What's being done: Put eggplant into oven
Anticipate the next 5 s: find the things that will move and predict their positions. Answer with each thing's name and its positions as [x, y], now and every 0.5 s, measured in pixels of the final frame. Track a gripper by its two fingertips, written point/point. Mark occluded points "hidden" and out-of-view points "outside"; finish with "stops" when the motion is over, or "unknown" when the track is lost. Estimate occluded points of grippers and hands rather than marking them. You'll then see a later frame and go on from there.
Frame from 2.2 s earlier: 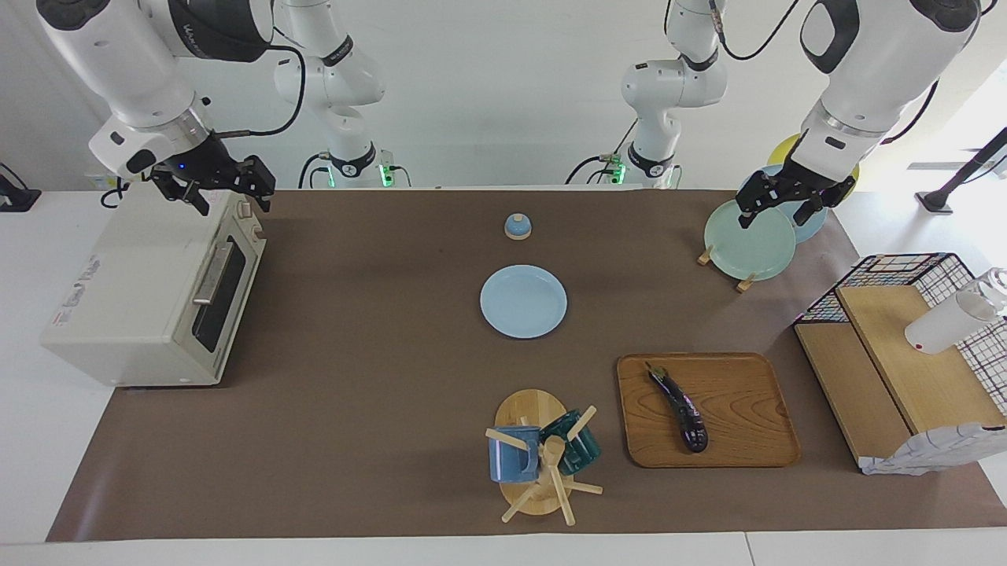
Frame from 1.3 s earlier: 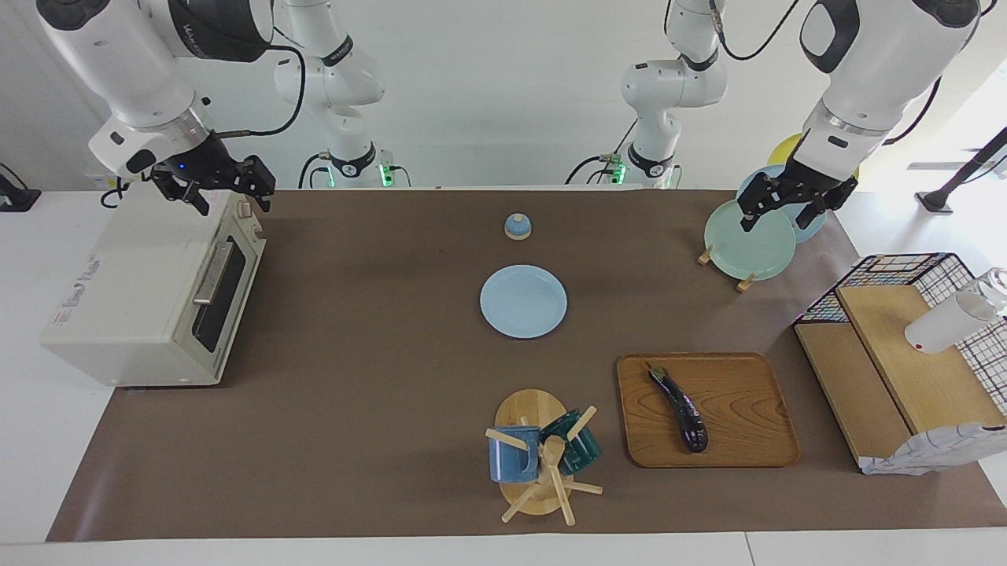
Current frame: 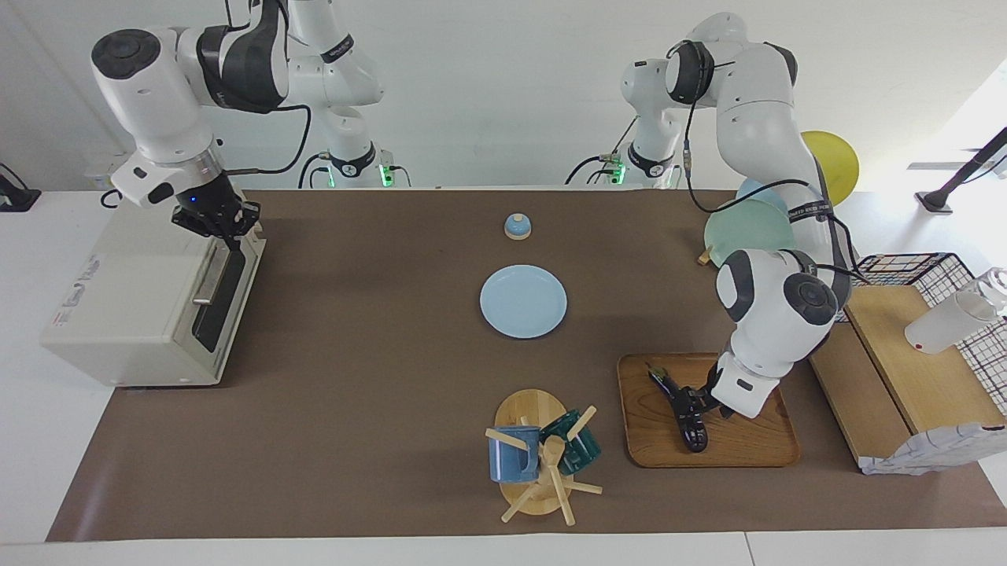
dark purple eggplant: [681, 410] [681, 410] [680, 410] [679, 407] [663, 370] [562, 297] [527, 291] stops
oven door with glass window: [225, 291] [225, 291] [225, 291] [225, 293] [234, 302] [260, 315] [269, 316] stops
robot's left gripper: [685, 423]/[726, 416] [680, 421]/[718, 415] [677, 420]/[698, 418] [680, 418]/[697, 415] [617, 336]/[635, 332] [540, 304]/[557, 303] [519, 296]/[535, 296] [516, 298]/[543, 297] [542, 305]/[584, 301] [661, 300]/[708, 296] [702, 254]/[753, 253]
robot's right gripper: [233, 247]/[236, 247] [221, 260]/[222, 260] [222, 264]/[223, 264] [227, 265]/[228, 265] [281, 283]/[281, 283] [311, 303]/[311, 303] [318, 311]/[318, 311] [326, 318]/[326, 318] [374, 318]/[382, 317] [436, 288]/[470, 284] [539, 275]/[580, 273]

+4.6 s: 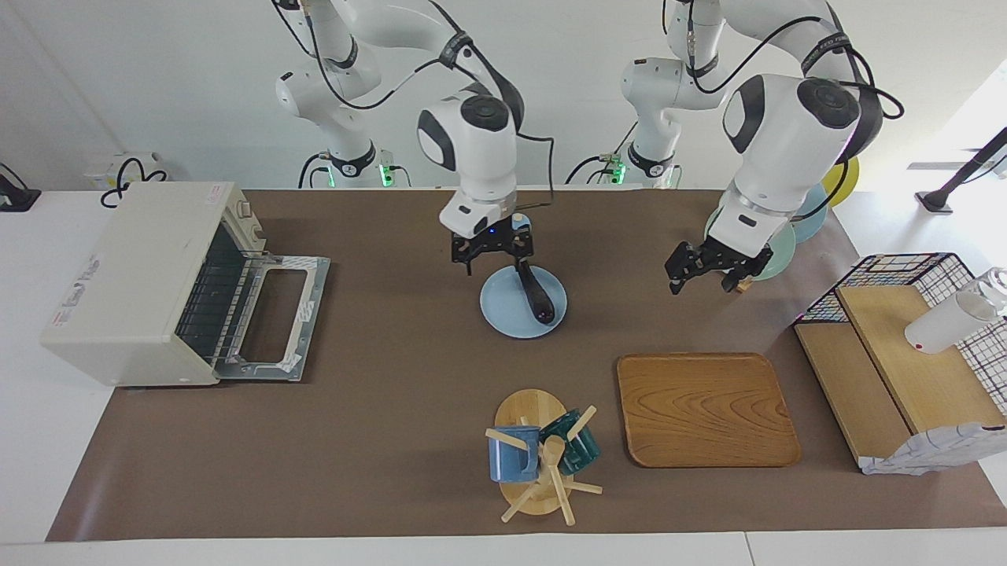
dark purple eggplant: [533, 292] [531, 292] [530, 292] [532, 287] [480, 303] [354, 319] [305, 313] [228, 314] [216, 307] stops
light blue plate: [522, 300] [522, 300] [522, 300] [527, 293] [491, 297] [376, 308] [327, 301] [249, 306] [225, 303] stops
robot's left gripper: [677, 292]/[726, 289] [702, 247]/[753, 246] [702, 239]/[753, 238] [714, 219]/[765, 217] stops
robot's right gripper: [471, 275]/[513, 271] [543, 282]/[581, 279] [553, 285]/[578, 283] [557, 288]/[562, 287] [529, 288]/[532, 288] [417, 301]/[421, 300] [341, 295]/[345, 295] [287, 302]/[292, 302] [267, 295]/[271, 295] [263, 294]/[285, 294] [320, 302]/[326, 302]

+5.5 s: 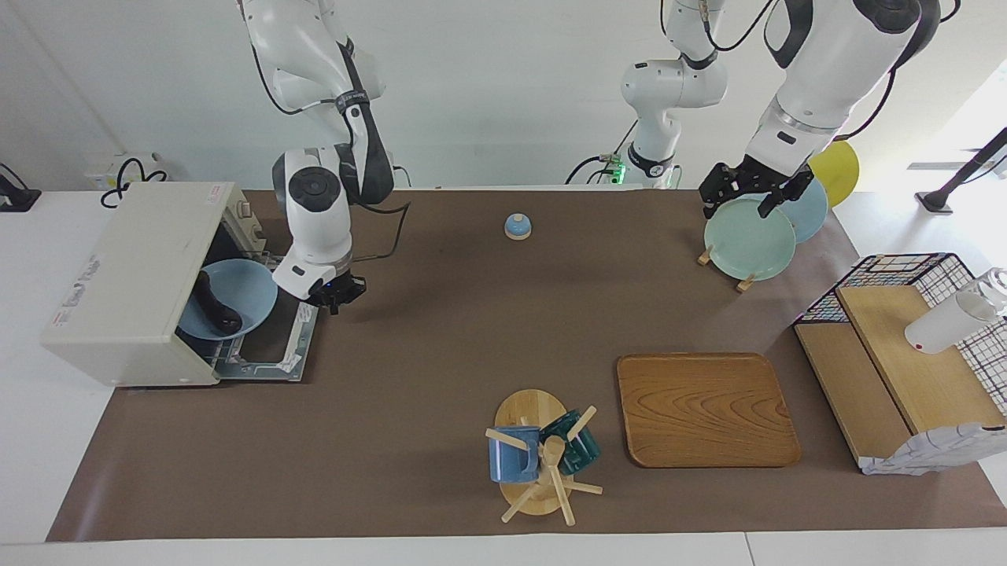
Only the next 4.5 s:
light blue plate: [227, 299] [227, 299] [224, 297] [212, 294] [193, 295] [182, 296] stops
oven door with glass window: [274, 318] [274, 318] [271, 316] [259, 312] [237, 299] [225, 291] stops
robot's right gripper: [331, 321]/[332, 321] [324, 323]/[325, 323] [315, 317]/[315, 317] [237, 283]/[237, 283] [219, 263]/[220, 263] [213, 231]/[215, 230] [215, 232]/[237, 229] [197, 222]/[256, 218] stops

